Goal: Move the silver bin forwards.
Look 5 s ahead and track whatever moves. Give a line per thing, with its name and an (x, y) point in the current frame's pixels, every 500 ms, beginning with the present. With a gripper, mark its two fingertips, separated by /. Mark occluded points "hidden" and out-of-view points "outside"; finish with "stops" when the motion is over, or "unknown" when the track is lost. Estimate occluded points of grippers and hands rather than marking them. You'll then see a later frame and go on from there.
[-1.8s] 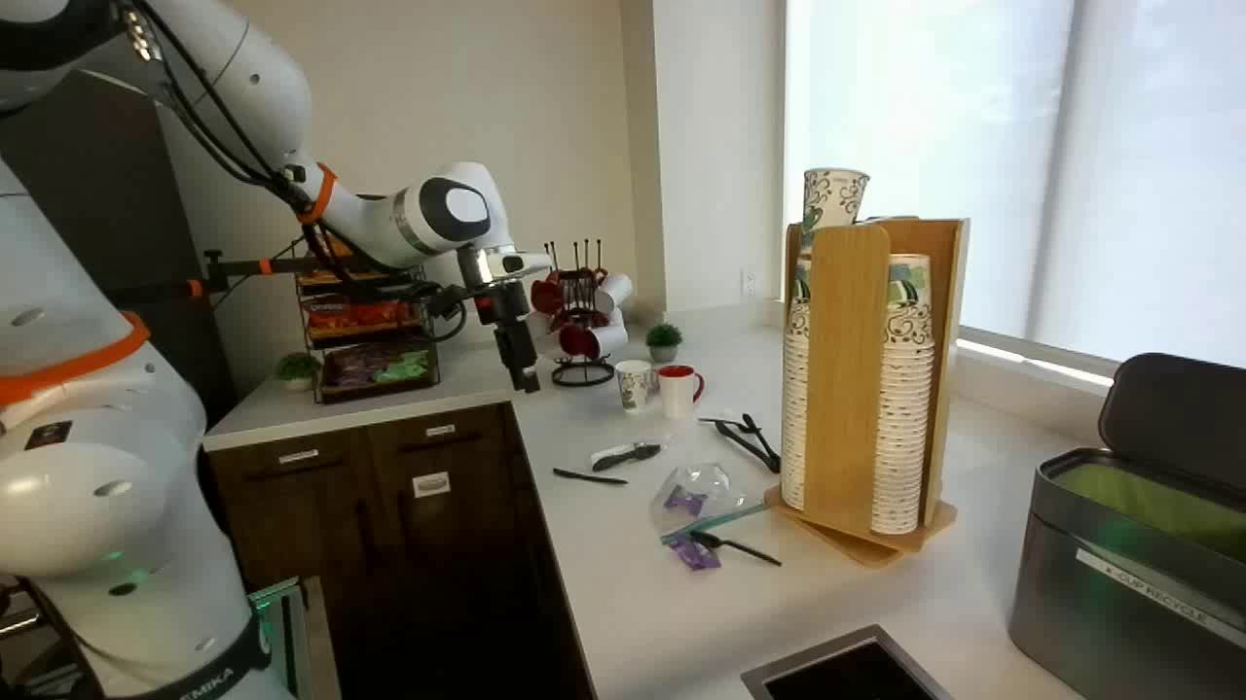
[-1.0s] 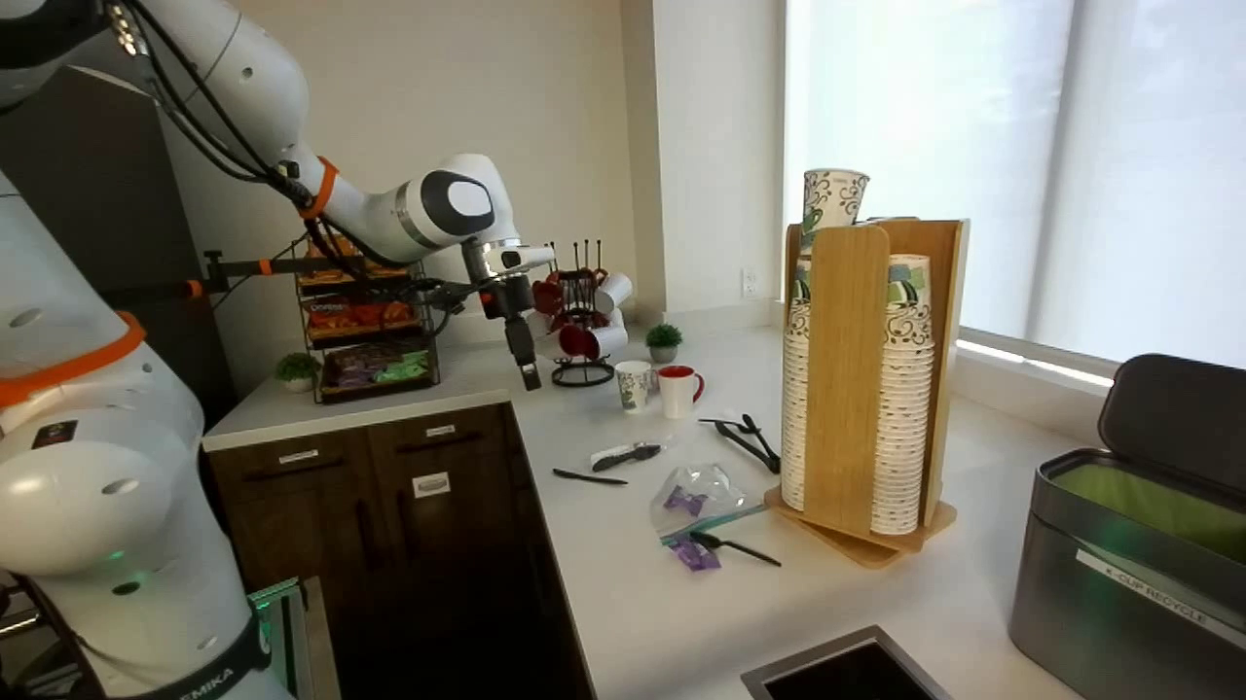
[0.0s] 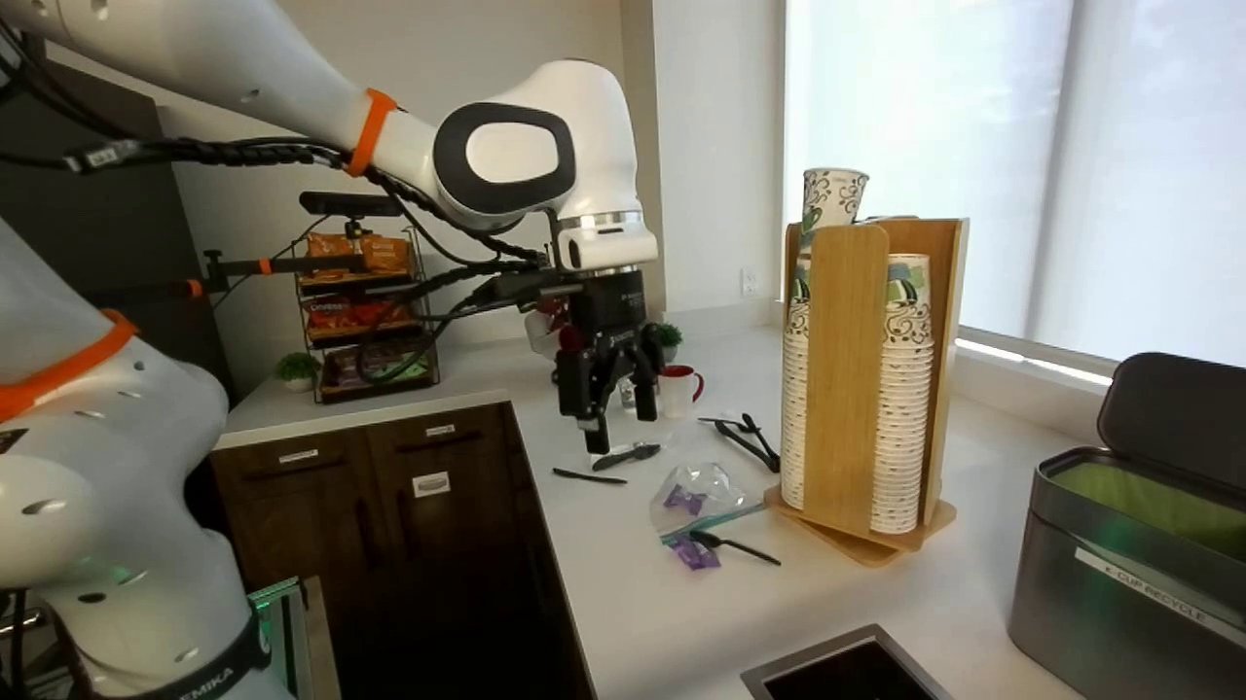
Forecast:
gripper: (602, 453)/(645, 423) (616, 446)/(664, 415) (774, 462)/(847, 417) (809, 410)/(879, 380) (853, 391)/(927, 356) (1041, 333)/(1118, 268) (1069, 332)/(1145, 262) (1077, 416)/(1135, 353) (1107, 480)/(1183, 429) (1082, 508)/(1161, 468) (1135, 529)/(1233, 489)

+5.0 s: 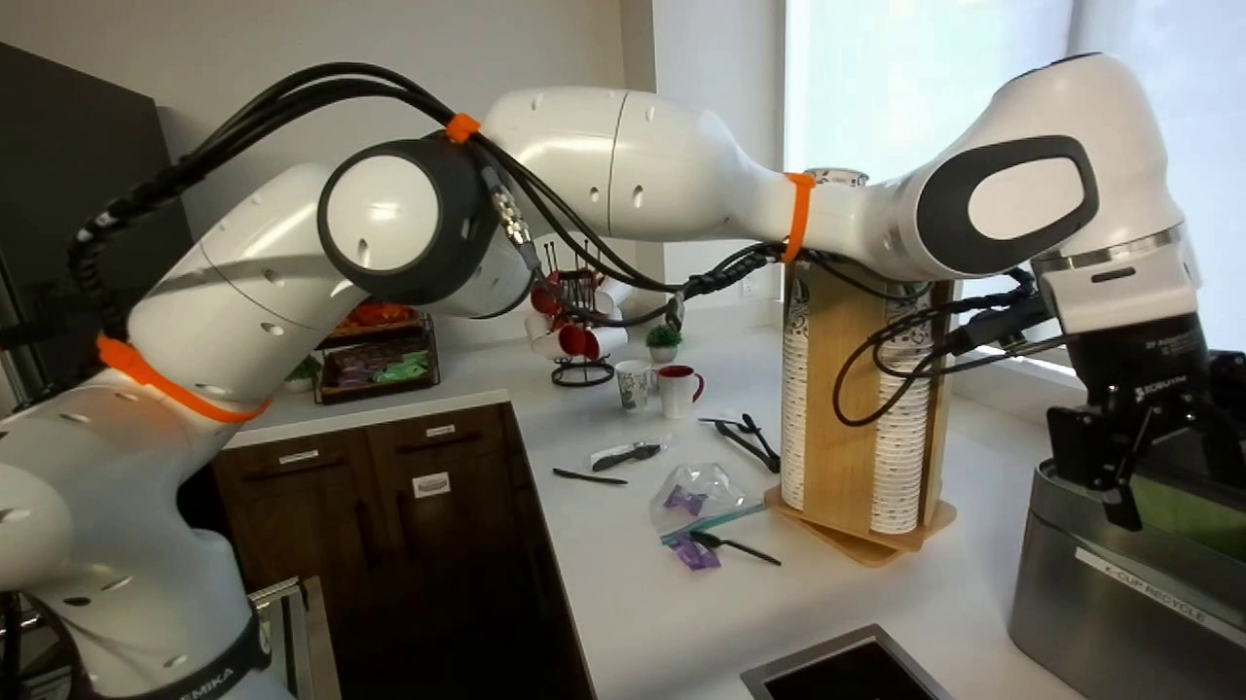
silver bin with open lid: (1145, 542) (1145, 542) (1145, 542) (1145, 542) (1144, 543) (1143, 543) (1141, 544) (1132, 547) (1118, 551) (1099, 554) (1090, 556)
gripper: (1135, 529)/(1233, 489) (1141, 555)/(1219, 510) (1139, 561)/(1216, 515) (1146, 554)/(1215, 501) (1122, 577)/(1189, 534) (1141, 569)/(1169, 552) (1145, 565)/(1159, 556) (1142, 577)/(1154, 567) (1110, 587)/(1122, 578) (1042, 570)/(1054, 560) (1018, 576)/(1032, 567)

